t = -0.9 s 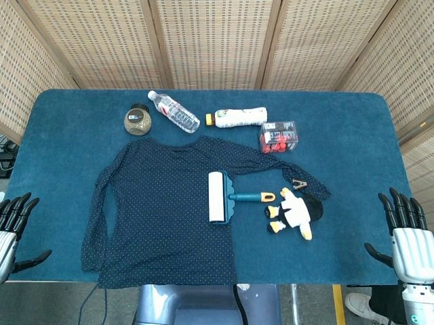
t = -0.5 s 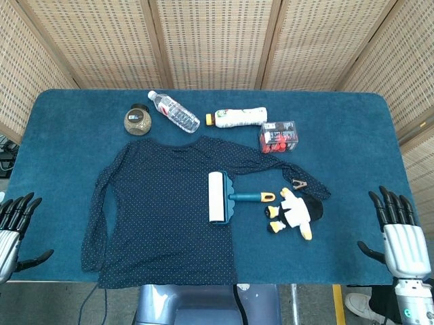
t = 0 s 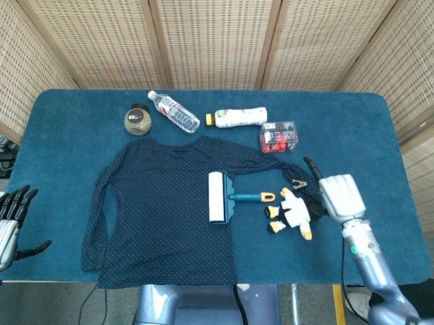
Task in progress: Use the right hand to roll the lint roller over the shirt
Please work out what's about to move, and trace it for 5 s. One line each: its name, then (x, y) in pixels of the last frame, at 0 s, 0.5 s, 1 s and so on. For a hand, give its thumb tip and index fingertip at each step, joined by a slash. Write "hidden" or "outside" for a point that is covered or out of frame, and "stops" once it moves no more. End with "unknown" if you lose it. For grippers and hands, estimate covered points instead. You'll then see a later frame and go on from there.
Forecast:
teal lint roller with white roll: (234, 198) (234, 198) (234, 198) (234, 198) (234, 198) (234, 198) (231, 193) (214, 189) (180, 202) (193, 201) (237, 177)
left robot hand: (51, 242)/(37, 190) (49, 236)/(35, 186) (50, 236)/(36, 185) (49, 235)/(35, 185) (48, 235)/(35, 185) (48, 235)/(34, 185) (47, 235)/(33, 184) (47, 235)/(32, 183) (47, 234)/(33, 183) (46, 234)/(31, 183) (49, 234)/(35, 183)
right robot hand: (305, 158)/(320, 184) (252, 165)/(260, 175) (242, 179)/(248, 184) (241, 181)/(247, 190) (239, 184)/(243, 194) (238, 185)/(243, 195) (234, 181)/(240, 190) (220, 176)/(222, 186) (193, 185)/(183, 197) (211, 184)/(195, 196) (252, 161)/(237, 173)

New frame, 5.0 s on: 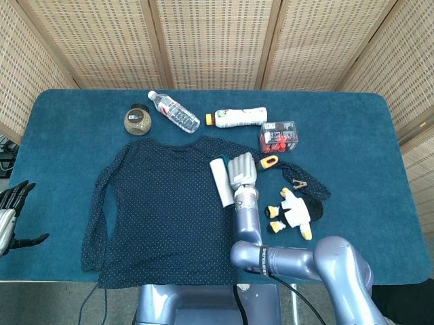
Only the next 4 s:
teal lint roller with white roll: (237, 177) (215, 188) (189, 202) (218, 187) (225, 184) (196, 201) (195, 202) (230, 187) (237, 186)
right robot hand: (252, 161)/(237, 173) (229, 173)/(215, 184) (205, 186)/(190, 196) (233, 172)/(219, 182) (240, 170)/(225, 180) (210, 186)/(196, 196) (210, 187)/(196, 198) (245, 173)/(230, 183) (243, 158)/(242, 177)

